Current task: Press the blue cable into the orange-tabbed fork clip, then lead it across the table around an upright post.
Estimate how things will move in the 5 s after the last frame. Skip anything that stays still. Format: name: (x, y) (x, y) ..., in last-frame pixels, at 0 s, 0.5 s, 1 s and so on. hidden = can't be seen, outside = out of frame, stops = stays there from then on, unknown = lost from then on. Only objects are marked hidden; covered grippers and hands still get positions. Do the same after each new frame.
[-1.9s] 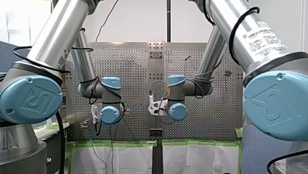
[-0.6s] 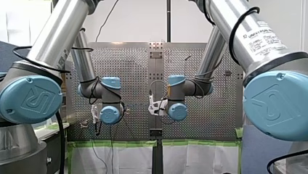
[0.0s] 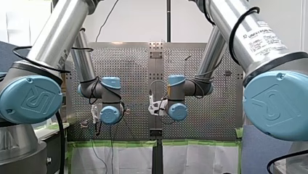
blue cable: (113, 144) (113, 144) (113, 144) (113, 144) (113, 144) (113, 144) (113, 144) (113, 144) (111, 144) (110, 144) (106, 144)
robot's left gripper: (121, 106) (121, 106) (121, 106) (121, 106) (121, 106) (121, 106) (121, 106) (121, 106) (121, 108) (121, 109) (115, 121)
robot's right gripper: (165, 103) (165, 103) (165, 103) (165, 103) (165, 103) (165, 103) (165, 102) (165, 103) (166, 111) (170, 123) (163, 110)

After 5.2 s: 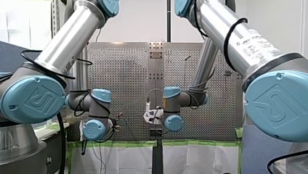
robot's left gripper: (113, 124) (113, 125) (114, 122) (111, 120) (104, 119) (107, 119) (109, 120) (109, 127) (109, 127) (108, 122) (109, 119)
robot's right gripper: (160, 111) (154, 117) (153, 125) (154, 132) (153, 126) (156, 120) stops

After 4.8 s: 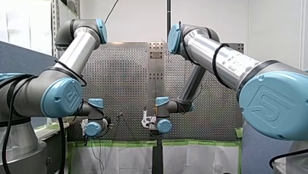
robot's right gripper: (156, 119) (156, 118) (156, 117) (157, 120) (158, 119) (160, 116) (163, 114) stops

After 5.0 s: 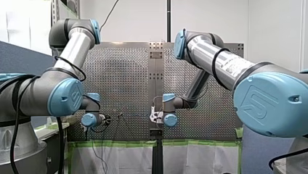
blue cable: (104, 142) (109, 143) (113, 144) stops
robot's left gripper: (110, 120) (111, 129) (112, 127) (113, 116) (114, 108) (112, 118) (114, 120) (115, 120) (115, 120) (118, 121) (123, 119)

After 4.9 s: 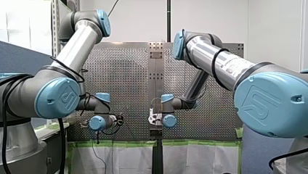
robot's left gripper: (122, 120) (126, 117) (128, 114) (127, 119) (127, 116) (127, 115) (127, 114) (127, 114) (127, 114) (132, 110) (134, 101)
robot's right gripper: (162, 117) (163, 118) (163, 118) (163, 118) (163, 118) (163, 118) (163, 118) (163, 118) (162, 118) (162, 112) (162, 102)

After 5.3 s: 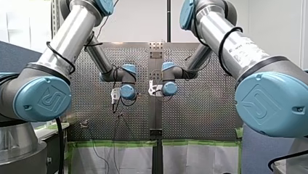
blue cable: (115, 137) (115, 133) (115, 129) (116, 126) (117, 124) (118, 124) (118, 123) (120, 122) (121, 121) (122, 123) (123, 124)
robot's left gripper: (134, 96) (134, 83) (135, 66) (136, 46) (145, 48) (152, 44) (161, 46) (167, 47) (172, 48) (179, 54) (180, 55)
robot's right gripper: (162, 92) (163, 78) (164, 63) (167, 49) (174, 43) (182, 43) (189, 43) (196, 40) (201, 41) (206, 43) (210, 46)

